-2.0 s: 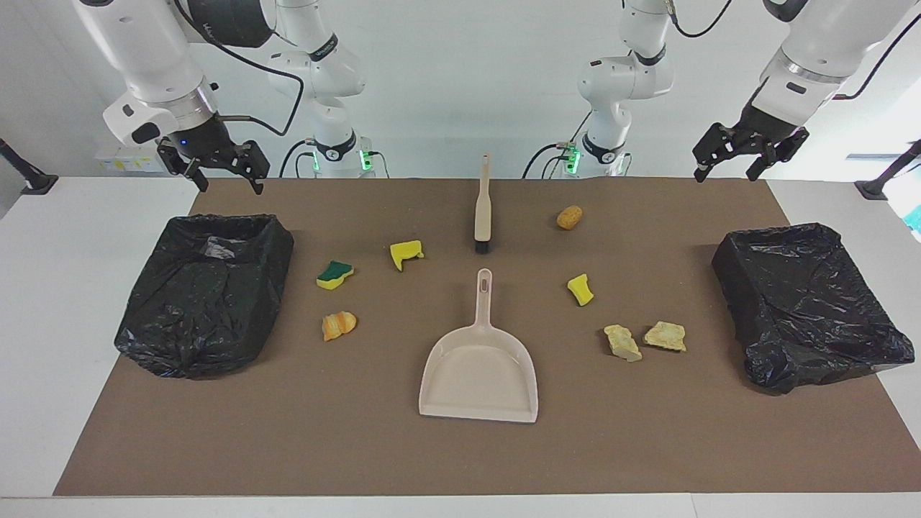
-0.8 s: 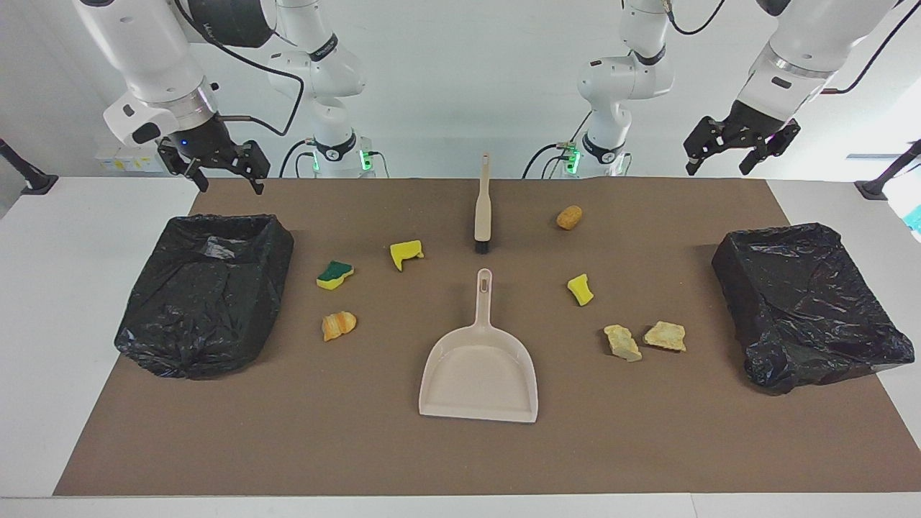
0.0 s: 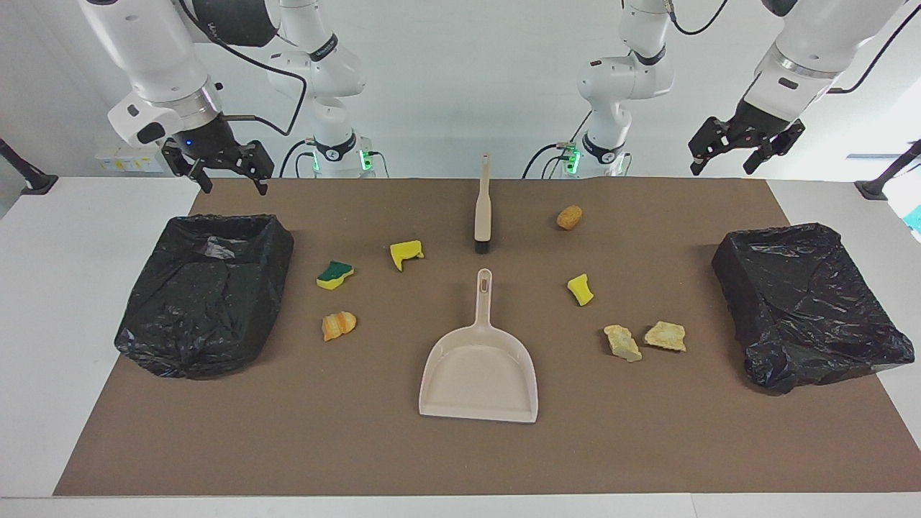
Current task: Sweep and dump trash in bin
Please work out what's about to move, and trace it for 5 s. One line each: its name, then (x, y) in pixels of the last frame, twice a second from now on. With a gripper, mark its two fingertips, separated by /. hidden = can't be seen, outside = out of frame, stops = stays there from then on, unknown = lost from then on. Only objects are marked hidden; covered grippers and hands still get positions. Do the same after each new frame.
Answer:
beige dustpan: (479, 363) (479, 363) (479, 363) (479, 363) (479, 363) (479, 363) (479, 363) (477, 365) (453, 365) (417, 354) (413, 329)
beige hand brush: (484, 210) (484, 210) (484, 210) (484, 210) (484, 210) (484, 210) hidden hidden hidden (486, 211) (506, 208)
robot's left gripper: (698, 171)/(747, 169) (700, 171)/(749, 169) (675, 165)/(724, 165) (604, 155)/(650, 160) (531, 153)/(570, 158) (491, 166)/(526, 170) (468, 174)/(501, 178) (465, 171)/(497, 174) (472, 175)/(504, 176) (480, 182)/(495, 182) (492, 179)/(502, 179)
robot's right gripper: (211, 189)/(262, 191) (237, 213)/(287, 212) (274, 234)/(322, 231) (349, 260)/(393, 260) (409, 280)/(451, 282) (456, 303)/(496, 303) (475, 307)/(502, 306) (476, 310)/(490, 310) (440, 311)/(455, 311) (382, 293)/(397, 288) (357, 284)/(369, 274)

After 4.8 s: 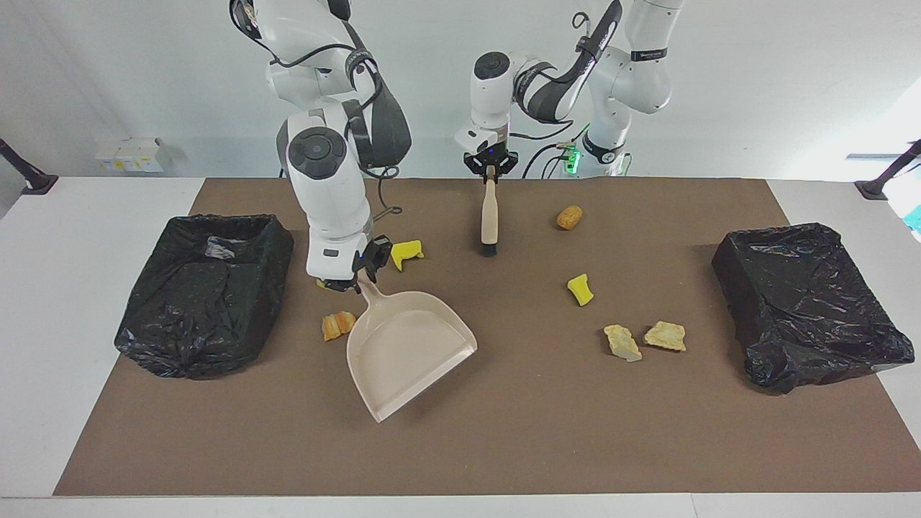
beige dustpan: (407, 344) (420, 308) (434, 293) (437, 291) (436, 292) (437, 290) (440, 284) (447, 268) stops
beige hand brush: (489, 211) (530, 203) (566, 187) (567, 183) (562, 197) (566, 222) (571, 246) (556, 257) (562, 265) (601, 279) (658, 297)
brown oval potato: (570, 217) (570, 217) (570, 217) (570, 217) (572, 221) (576, 244) (576, 272) (546, 283) (534, 284) stops
small yellow sponge piece: (580, 289) (580, 289) (580, 289) (580, 289) (580, 289) (580, 291) (578, 296) (566, 314) (564, 324) stops
robot's left gripper: (483, 183)/(492, 183) (514, 167)/(523, 165) (531, 163)/(538, 156) (531, 171)/(535, 163) (525, 193)/(527, 184) (537, 217)/(539, 209) (539, 233)/(545, 226) (536, 229)/(545, 227) (538, 231)/(548, 230) (580, 242)/(591, 242) (642, 256)/(653, 256)
robot's right gripper: (358, 290)/(372, 282) (361, 275)/(369, 263) (377, 268)/(382, 256) (388, 278)/(390, 266) (385, 279)/(388, 268) (385, 279)/(388, 268) (391, 272)/(392, 260) (396, 266)/(396, 255) stops

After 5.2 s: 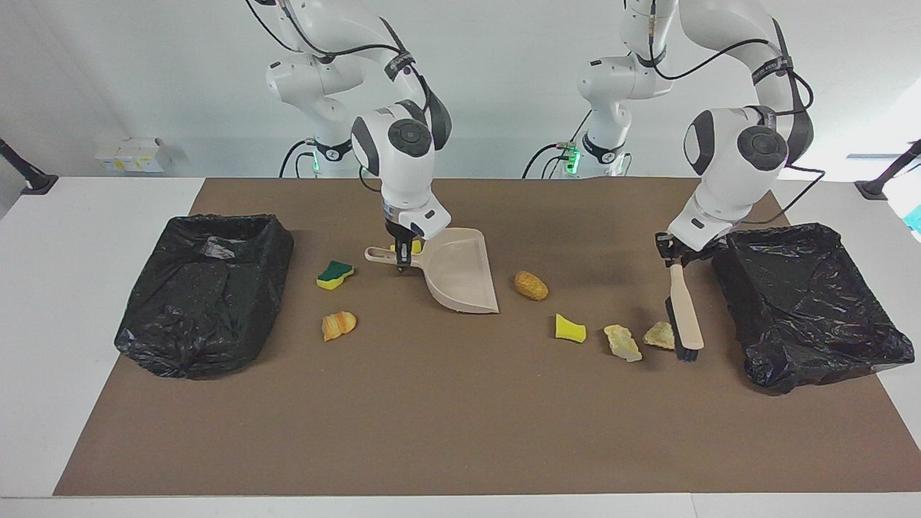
beige hand brush: (684, 305) (700, 325) (684, 331) (625, 321) (570, 295) (525, 271) (502, 259) (513, 248) (529, 234) (521, 233) (504, 237)
brown oval potato: (531, 285) (531, 285) (531, 285) (531, 285) (528, 273) (510, 252) (504, 242) (504, 242) (505, 243) (501, 249) (490, 252)
small yellow sponge piece: (570, 328) (570, 328) (570, 328) (564, 324) (534, 292) (487, 272) (456, 262) (449, 260) stops
pale bread piece: (622, 342) (622, 342) (622, 342) (592, 342) (537, 315) (494, 296) (472, 287) stops
pale bread piece: (665, 337) (664, 336) (656, 334) (605, 322) (551, 295) (506, 273) (478, 262) (472, 260) stops
robot's left gripper: (669, 265)/(681, 265) (696, 284)/(708, 285) (685, 291)/(697, 294) (639, 284)/(650, 288) (586, 259)/(595, 264) (529, 234)/(539, 237) (500, 220)/(510, 223) (504, 209)/(514, 210) (512, 196)/(522, 193) (497, 203)/(506, 199) (486, 204)/(495, 203)

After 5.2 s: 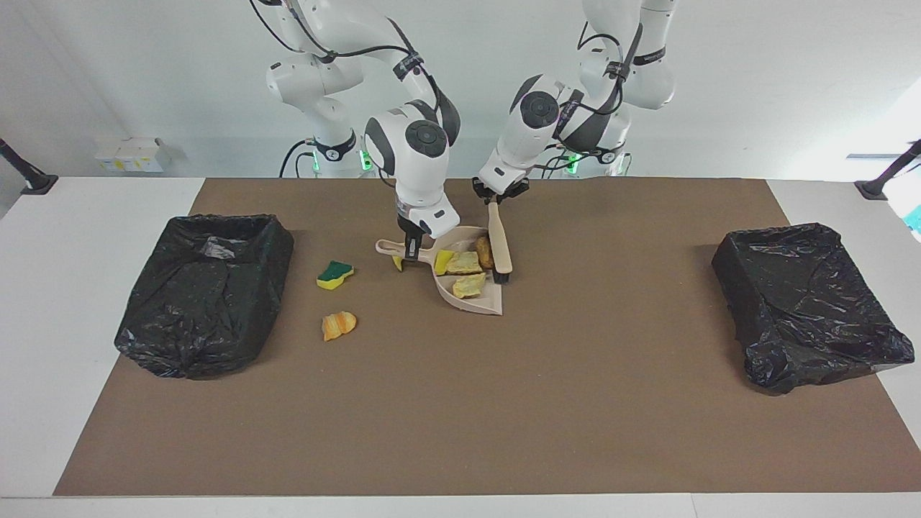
beige dustpan: (460, 268) (460, 268) (456, 269) (433, 269) (381, 272) (305, 272) (232, 261) (177, 251) (154, 248) (150, 241) (136, 231)
beige hand brush: (498, 237) (502, 233) (514, 217) (507, 204) (504, 199) stops
brown oval potato: (485, 252) (484, 249) (481, 249) (461, 248) (415, 249) (342, 249) (272, 240) (224, 236) (224, 247) (234, 253) (216, 250)
small yellow sponge piece: (445, 262) (445, 263) (442, 263) (417, 265) (365, 266) (288, 266) (214, 255) (160, 240) (147, 234) (167, 233) (177, 231)
pale bread piece: (469, 286) (469, 286) (465, 288) (442, 289) (389, 294) (311, 295) (237, 283) (180, 273) (158, 272) (188, 285) (227, 307)
pale bread piece: (463, 262) (466, 263) (463, 263) (440, 263) (390, 266) (314, 267) (241, 256) (187, 247) (172, 247) (203, 256) (237, 266)
robot's left gripper: (485, 203)/(494, 203) (489, 197)/(499, 197) (496, 186)/(506, 184) (491, 174)/(500, 172) (489, 167)/(498, 166) (486, 170)/(495, 169) (488, 171)/(496, 170) (484, 174)/(508, 173) (509, 199)/(544, 198) (592, 184)/(636, 186) (663, 142)/(715, 145)
robot's right gripper: (411, 261)/(412, 250) (410, 261)/(411, 250) (406, 261)/(407, 250) (379, 261)/(381, 249) (326, 261)/(330, 249) (236, 263)/(241, 250) (160, 251)/(167, 238) (93, 220)/(102, 208) (79, 207)/(92, 196) (80, 191)/(93, 180) (61, 181)/(74, 170)

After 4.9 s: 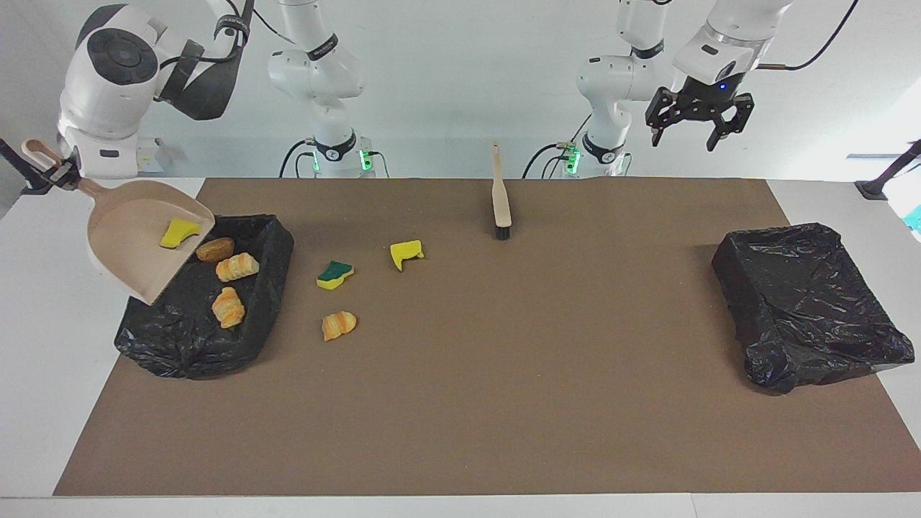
beige dustpan: (141, 233) (117, 223) (118, 223) (137, 230) (180, 242) (240, 256) (304, 273) (372, 292) (455, 316) (499, 333) (515, 337)
small yellow sponge piece: (180, 232) (167, 226) (181, 241) (203, 263) hidden (187, 270) stops
robot's left gripper: (658, 143)/(710, 147) (679, 161)/(733, 164) (696, 162)/(751, 165) stops
robot's right gripper: (66, 184)/(79, 173) (38, 166)/(50, 155) (47, 171)/(57, 158) (59, 190)/(65, 177) (104, 206)/(113, 194) (181, 202)/(196, 194) (273, 207)/(288, 202) (357, 231)/(372, 228) (445, 257)/(460, 256) (502, 283)/(516, 283) (498, 283)/(529, 283)

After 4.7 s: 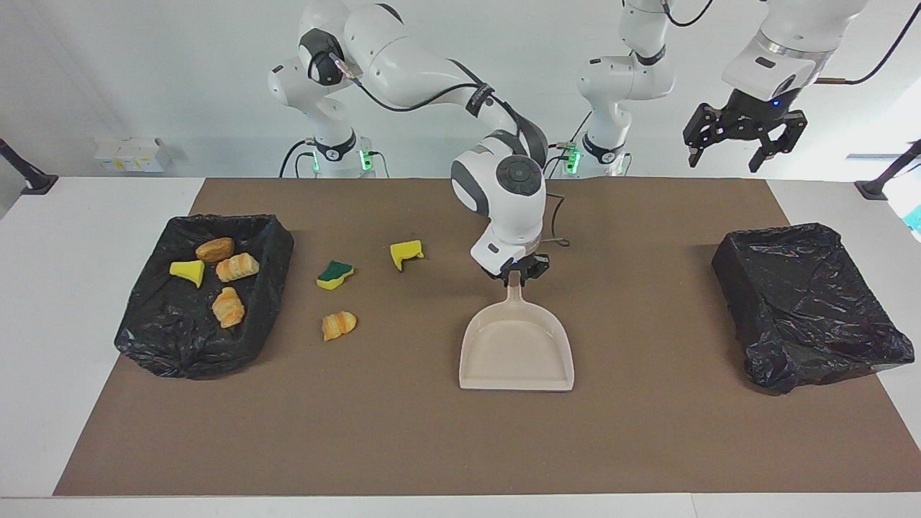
beige hand brush: hidden hidden hidden (501, 197) (501, 197) (501, 197) (501, 197) (501, 197) (497, 200) (477, 204) (444, 210)
robot's left gripper: (696, 163)/(752, 167) (696, 163)/(752, 167) (696, 163)/(752, 167) (696, 163)/(752, 167) (696, 163)/(752, 167) (696, 163)/(752, 167) (690, 160)/(745, 164) (629, 177)/(680, 182) (540, 222)/(585, 225) (498, 267)/(538, 269) (497, 281)/(537, 282)
robot's right gripper: (506, 285)/(521, 285) (492, 273)/(534, 272) (482, 230)/(524, 229) (477, 197)/(517, 196) (480, 180)/(516, 180) (482, 169)/(515, 171) (485, 168)/(512, 169) (490, 165)/(510, 164) (492, 166)/(501, 166) (478, 168)/(487, 169) (448, 166)/(457, 168)

